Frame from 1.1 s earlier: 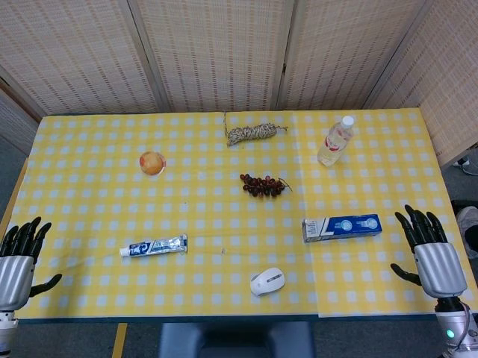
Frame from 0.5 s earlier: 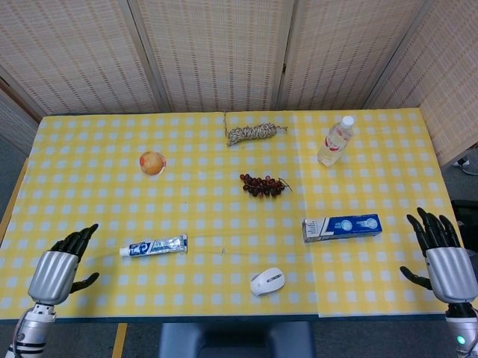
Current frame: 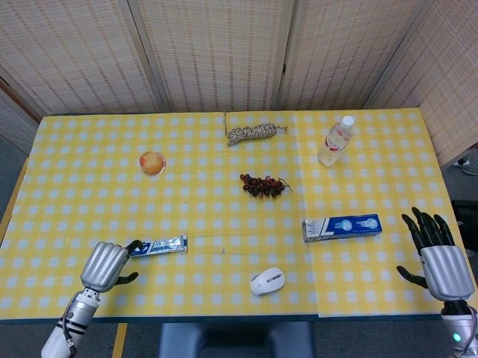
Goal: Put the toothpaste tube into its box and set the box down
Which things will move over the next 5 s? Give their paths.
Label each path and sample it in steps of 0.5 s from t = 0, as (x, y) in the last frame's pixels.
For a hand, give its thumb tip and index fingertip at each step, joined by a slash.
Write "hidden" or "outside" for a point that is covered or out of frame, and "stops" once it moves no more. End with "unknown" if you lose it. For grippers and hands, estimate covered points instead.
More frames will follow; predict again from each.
toothpaste tube: (155, 246) (155, 246) (155, 246) (159, 244) (164, 236) (168, 226) (167, 229) (165, 229) (162, 227) (163, 224) (181, 213)
blue toothpaste box: (342, 227) (342, 227) (342, 227) (342, 227) (342, 227) (342, 227) (342, 227) (342, 227) (340, 227) (334, 224) (313, 223)
left robot hand: (137, 274)/(142, 248) (157, 262)/(162, 238) (163, 255)/(167, 233) (166, 251)/(167, 234) (170, 242)/(169, 227) (171, 232)/(164, 219) (170, 234)/(163, 220) (168, 234)/(160, 220) (167, 232)/(159, 219) (167, 230)/(159, 216) (185, 218)/(175, 201)
right robot hand: (397, 267)/(402, 215) (400, 266)/(406, 214) (404, 264)/(412, 211) (405, 263)/(413, 211) (399, 264)/(403, 211) (373, 259)/(363, 210) (354, 247)/(338, 202) (354, 242)/(342, 209) (346, 238)/(340, 211) (339, 235)/(338, 209) (314, 236)/(317, 211)

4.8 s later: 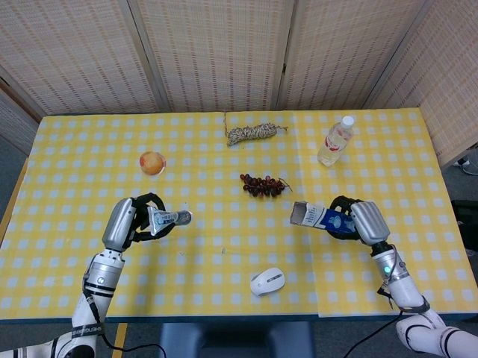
toothpaste tube: (169, 219) (199, 204) (215, 203) (229, 207) (237, 213) (241, 219) (246, 224) (262, 225) hidden hidden hidden
blue toothpaste box: (326, 219) (292, 229) (274, 228) (260, 227) (254, 226) (252, 226) (252, 226) (265, 225) (296, 234) (310, 241) (309, 240)
left robot hand: (173, 225)/(164, 209) (202, 208)/(192, 189) (219, 209)/(209, 187) (233, 212)/(223, 189) (239, 218)/(230, 195) (243, 225)/(234, 202) (244, 230)/(234, 179) (221, 226)/(217, 165) (150, 219)/(158, 178) (135, 225)/(144, 183) (131, 227)/(140, 180)
right robot hand: (329, 232)/(331, 207) (292, 242)/(296, 216) (275, 242)/(279, 215) (260, 242)/(265, 214) (252, 241)/(258, 212) (250, 241)/(256, 211) (251, 242)/(257, 213) (266, 240)/(270, 213) (302, 247)/(302, 222) (315, 252)/(316, 228) (316, 250)/(311, 217)

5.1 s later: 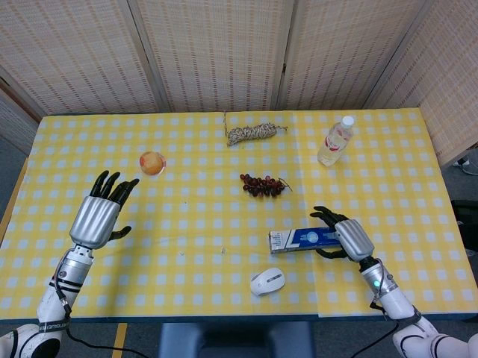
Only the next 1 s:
left robot hand: (131, 227)/(139, 180) (123, 224)/(127, 174) (77, 261)/(71, 213)
right robot hand: (317, 250)/(310, 215) (326, 244)/(323, 201) (385, 257)/(388, 212)

